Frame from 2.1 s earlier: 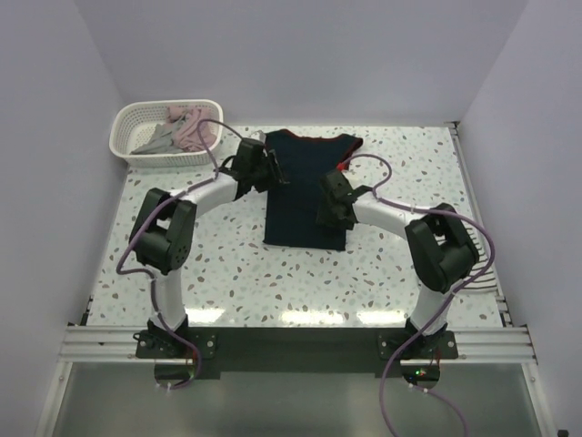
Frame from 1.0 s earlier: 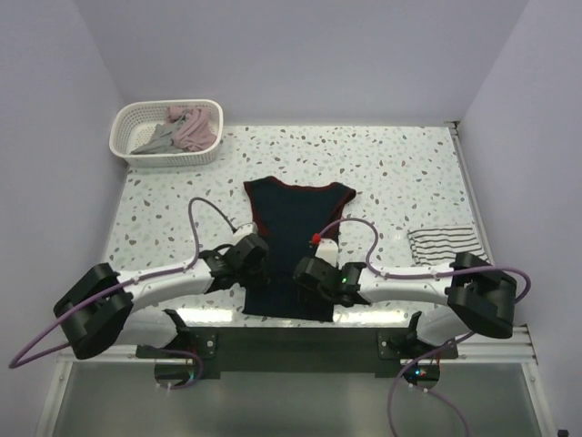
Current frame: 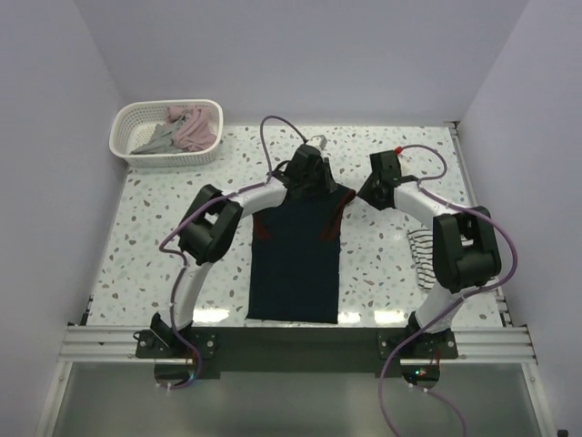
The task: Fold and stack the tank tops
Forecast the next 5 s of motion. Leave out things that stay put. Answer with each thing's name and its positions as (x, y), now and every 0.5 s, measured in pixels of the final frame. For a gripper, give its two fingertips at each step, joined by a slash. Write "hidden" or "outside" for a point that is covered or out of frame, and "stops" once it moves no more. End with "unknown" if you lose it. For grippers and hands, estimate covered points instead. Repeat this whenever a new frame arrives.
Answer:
robot's left gripper: (332, 187)/(336, 187) (338, 192)/(342, 192) (340, 193)/(344, 192) (331, 180)/(338, 179) (311, 178)/(315, 177) (296, 184)/(300, 183) (255, 179)/(258, 177) (217, 176)/(219, 175) (213, 173)/(216, 171) (221, 188)/(223, 186) (235, 184)/(236, 183)
robot's right gripper: (362, 196)/(370, 201) (358, 192)/(361, 195) (342, 181)/(345, 183) (340, 178)/(344, 181) (340, 178)/(343, 181) (332, 180)/(332, 180) (325, 183)/(325, 183) (252, 181)/(259, 180) (252, 189)/(259, 187) (260, 185)/(261, 185) (266, 180)/(266, 180)

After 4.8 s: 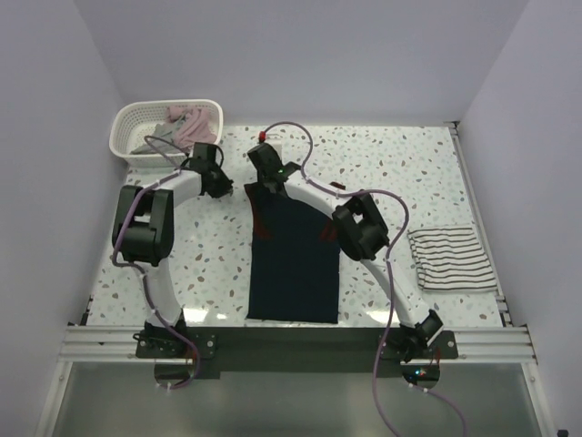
robot's left gripper: (230, 190)/(231, 189) (249, 183)/(250, 182) (259, 178)/(260, 177) (232, 168)/(233, 167) (242, 189)/(242, 189) (252, 187)/(252, 187) (260, 182)/(260, 182) (264, 185)/(264, 185) (264, 186)/(264, 186) (263, 179)/(263, 179) (263, 181)/(263, 181)
robot's right gripper: (266, 181)/(267, 180) (263, 181)/(263, 181) (265, 178)/(265, 178) (265, 176)/(265, 176) (265, 176)/(265, 177) (265, 177)/(265, 177) (265, 177)/(265, 177) (261, 175)/(262, 175) (261, 166)/(266, 170) (304, 160)/(309, 164) (341, 177)/(345, 182)

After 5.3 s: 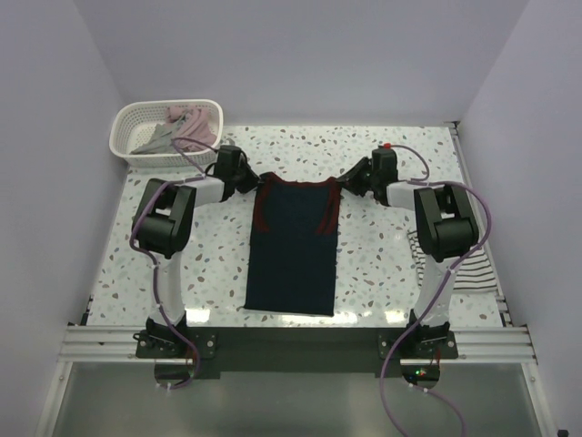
navy tank top with red trim: (293, 247) (293, 247) (295, 235) (295, 234) (295, 234) (295, 234) (295, 234) (295, 234) (295, 238) (297, 250) (293, 229)
robot's left gripper: (262, 181)/(262, 181) (262, 180)/(262, 180) (261, 173)/(261, 173) (258, 161)/(264, 157) (246, 190)/(256, 185) (244, 278)/(256, 273) (247, 295)/(258, 290) (250, 296)/(255, 293) (253, 295)/(253, 294) (254, 311)/(255, 311) (257, 250)/(258, 249)
robot's right gripper: (337, 180)/(339, 183) (327, 180)/(327, 180) (322, 169)/(322, 169) (320, 159)/(326, 163) (333, 188)/(346, 193) (335, 279)/(349, 283) (331, 291)/(345, 296) (328, 292)/(339, 298) (331, 298)/(331, 298) (326, 319)/(326, 319) (326, 258)/(326, 258)

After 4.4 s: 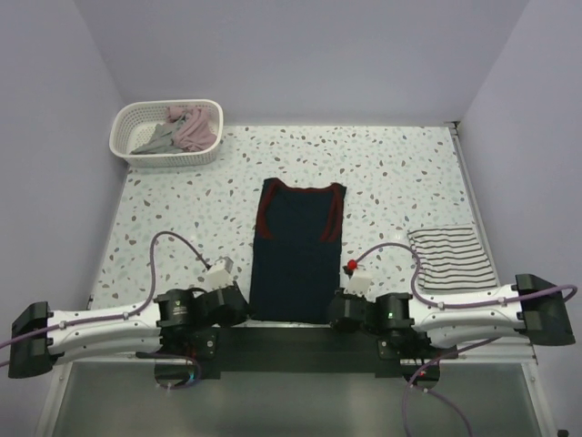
navy tank top with red trim: (297, 253) (293, 232) (291, 211) (292, 193) (294, 196) (297, 200) (311, 217) (315, 221) (315, 221) (323, 222) (333, 224)
robot's left gripper: (253, 311)/(254, 311) (258, 264)/(259, 263) (262, 184)/(263, 183) (267, 151)/(274, 147) (248, 152)/(255, 148) (249, 206)/(249, 206) (298, 259)/(301, 259) (286, 239)/(299, 241) (324, 231)/(344, 241) (327, 227)/(343, 237) (351, 234)/(351, 234)
robot's right gripper: (328, 319)/(328, 319) (323, 270)/(323, 270) (329, 206)/(329, 206) (330, 169)/(340, 173) (329, 187)/(343, 192) (322, 215)/(333, 218) (341, 197)/(359, 202) (359, 193)/(382, 201) (403, 187)/(430, 202) (405, 207)/(432, 221) (403, 209)/(430, 223)

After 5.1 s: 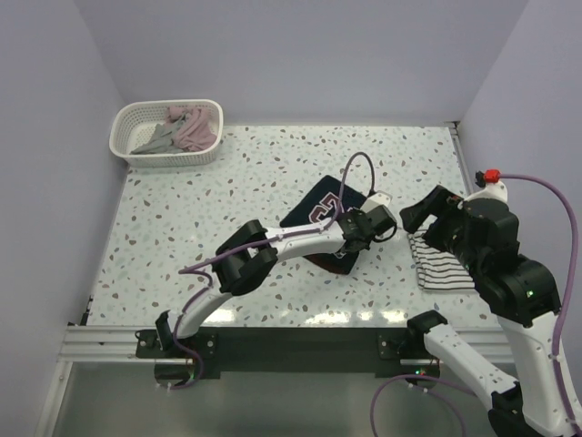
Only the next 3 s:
navy tank top with red trim: (335, 224) (368, 239) (407, 245) (423, 251) (436, 262) (440, 269) (440, 269)
robot's left gripper: (359, 236)/(359, 236) (400, 243)/(400, 243) (441, 230)/(441, 230) (458, 240)/(458, 240) (457, 248)/(469, 249) (420, 235)/(431, 236) (312, 209)/(326, 207)
robot's right gripper: (402, 210)/(429, 223) (403, 209)/(430, 222) (404, 208)/(431, 220) (406, 211)/(433, 223) (405, 213)/(432, 225) (403, 212)/(430, 224) (379, 215)/(406, 225)

